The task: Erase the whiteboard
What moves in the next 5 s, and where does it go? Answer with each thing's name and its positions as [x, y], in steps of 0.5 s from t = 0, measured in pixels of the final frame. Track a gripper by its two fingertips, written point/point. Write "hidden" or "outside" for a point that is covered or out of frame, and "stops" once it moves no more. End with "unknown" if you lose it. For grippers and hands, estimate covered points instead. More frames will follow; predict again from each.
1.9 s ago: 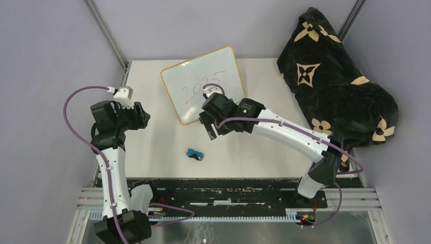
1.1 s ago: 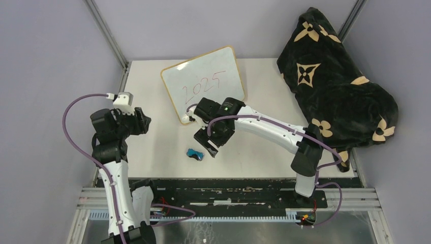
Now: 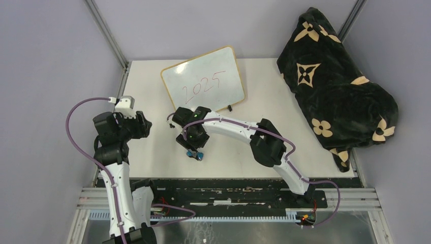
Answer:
blue eraser: [195, 154] [195, 154] [196, 154] [199, 101] [207, 86] [215, 81] [222, 79] [225, 77] stops
robot's left gripper: [141, 122]/[150, 122] [140, 123]/[149, 123] [140, 123]/[150, 122] [139, 111]/[149, 111] [141, 97]/[150, 97] [150, 93]/[157, 93] [155, 79]/[160, 79] [156, 79]/[162, 79] [160, 79]/[164, 79] [166, 71]/[169, 72] [169, 73]/[171, 74]
robot's right gripper: [194, 156]/[201, 148] [195, 158]/[200, 152] [196, 155]/[198, 153] [198, 105]/[201, 103] [210, 84]/[212, 83] [216, 80]/[219, 79] [223, 80]/[226, 79] [226, 79]/[228, 78] stops

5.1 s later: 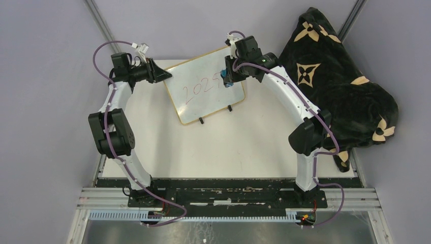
blue eraser: [227, 78] [228, 78] [231, 73] [229, 67] [225, 71] [214, 75] [211, 78] [221, 74] [220, 75] [210, 81] [222, 80]
robot's right gripper: [226, 80]/[229, 79] [228, 81]/[230, 81] [232, 74]/[234, 74] [230, 68]/[232, 68] [228, 72]/[230, 72] [213, 78]/[215, 77] [210, 80]/[212, 79] [225, 75]/[227, 74] [222, 76]/[224, 76] [205, 85]/[207, 84] [226, 82]/[228, 81]

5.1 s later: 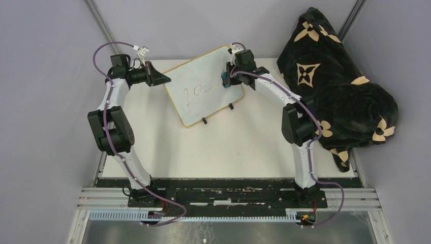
blue eraser: [226, 80] [204, 93] [210, 92] [213, 86] [201, 86] [197, 87] [218, 81] [207, 80] [197, 78] [221, 71] [223, 71]
robot's right gripper: [225, 82]/[227, 82] [200, 96]/[201, 95] [213, 92]/[214, 91] [219, 89]/[220, 89] [188, 87]/[189, 86] [196, 91]/[197, 90] [220, 81]/[222, 81] [200, 84]/[202, 83] [197, 80]/[198, 79] [224, 72]/[226, 71] [228, 71]/[229, 70]

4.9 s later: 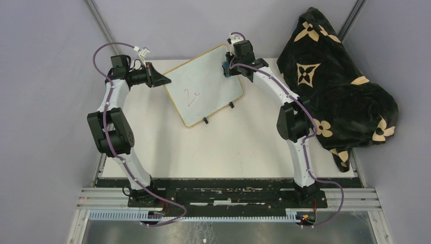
blue eraser: [226, 69] [213, 77] [202, 81] [205, 84] [203, 90] [196, 94] [206, 92] [210, 88] [192, 97] [190, 98] [204, 86]
robot's right gripper: [228, 71]/[230, 70] [219, 76]/[221, 76] [192, 87]/[194, 86] [213, 82]/[214, 82] [207, 91]/[208, 90] [198, 96]/[199, 95] [214, 92]/[215, 91] [207, 90]/[208, 90] [190, 101]/[191, 100] [193, 99]/[195, 98] [207, 87]/[209, 86]

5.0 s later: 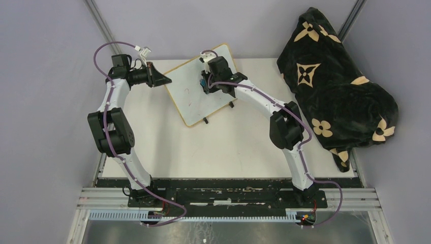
blue eraser: [204, 86] [183, 91] [183, 92] [203, 86] [191, 107] [187, 104] [180, 99] [181, 103] [188, 104] [202, 100] [225, 88]
robot's right gripper: [207, 87]/[209, 86] [185, 92]/[186, 91] [186, 92]/[187, 92] [207, 84]/[208, 83] [194, 111]/[195, 110] [190, 106]/[191, 105] [182, 100]/[183, 99] [183, 106]/[184, 105] [187, 107]/[189, 106] [204, 102]/[205, 101] [234, 87]/[235, 86]

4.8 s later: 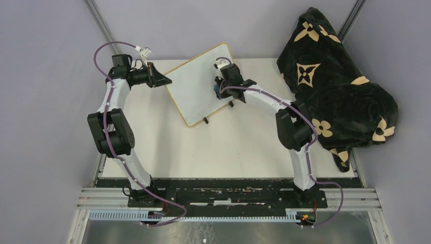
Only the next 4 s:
blue eraser: [218, 92] [236, 82] [248, 78] [256, 84] [267, 97] [269, 116] [263, 126] stops
robot's left gripper: [172, 81]/[172, 81] [171, 82]/[171, 82] [168, 84]/[172, 85] [154, 80]/[162, 82] [142, 102]/[155, 102] [140, 106]/[154, 105] stops
robot's right gripper: [221, 92]/[222, 92] [242, 83]/[243, 82] [249, 81]/[250, 81] [254, 84]/[256, 84] [269, 93]/[271, 93] [270, 119]/[271, 119] [265, 123]/[271, 123] [265, 119]/[271, 119] [266, 102]/[272, 102]

